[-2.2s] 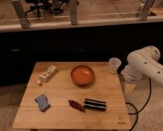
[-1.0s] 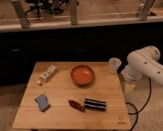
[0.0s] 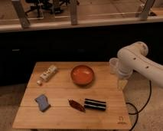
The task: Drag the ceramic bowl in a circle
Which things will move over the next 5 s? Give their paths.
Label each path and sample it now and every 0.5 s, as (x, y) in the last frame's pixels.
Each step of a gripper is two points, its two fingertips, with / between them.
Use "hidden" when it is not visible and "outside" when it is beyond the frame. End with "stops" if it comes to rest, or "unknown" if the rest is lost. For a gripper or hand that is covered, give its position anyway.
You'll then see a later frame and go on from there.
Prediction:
robot's right gripper: (119, 90)/(113, 73) (113, 88)/(106, 71) (108, 86)/(100, 70) (104, 85)/(95, 69) (101, 84)/(92, 70) (99, 84)/(89, 71) (97, 85)/(87, 72) (97, 85)/(86, 74) (96, 87)/(85, 76) (96, 87)/(85, 77) (96, 88)/(84, 78)

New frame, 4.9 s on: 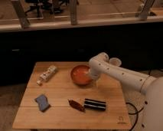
orange ceramic bowl: (82, 75) (82, 75) (82, 75) (82, 75) (83, 76) (84, 77) (85, 78) (81, 80) (77, 81) (73, 81) (72, 79)
robot's right gripper: (96, 88)/(84, 77) (96, 88)/(84, 78) (95, 89)/(84, 79) (94, 89)/(83, 80) (91, 87)/(86, 83) (91, 85)/(90, 84) (93, 87)/(92, 86) (89, 89)/(88, 89) (84, 89)/(83, 89) (82, 87)/(80, 87) (78, 86)/(77, 85)

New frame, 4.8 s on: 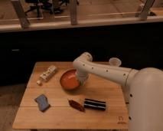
orange ceramic bowl: (71, 80) (72, 79) (73, 78) (75, 77) (79, 77) (83, 77) (84, 79) (81, 81) (77, 82) (72, 83) (68, 82)
robot's right gripper: (81, 86)/(80, 86) (79, 85)/(78, 84) (81, 83)/(80, 83) (83, 82)/(82, 82) (87, 82)/(86, 82) (92, 83)/(91, 83) (93, 86)/(92, 85) (93, 88)/(91, 87) (87, 90)/(86, 90) (81, 90)/(80, 89) (78, 87)/(77, 86)

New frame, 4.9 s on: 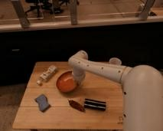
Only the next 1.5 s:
orange ceramic bowl: (67, 82) (68, 81) (70, 79) (73, 78)
robot's right gripper: (78, 87)/(77, 87) (79, 85)/(77, 84) (81, 84)/(80, 83) (83, 82)/(81, 82)

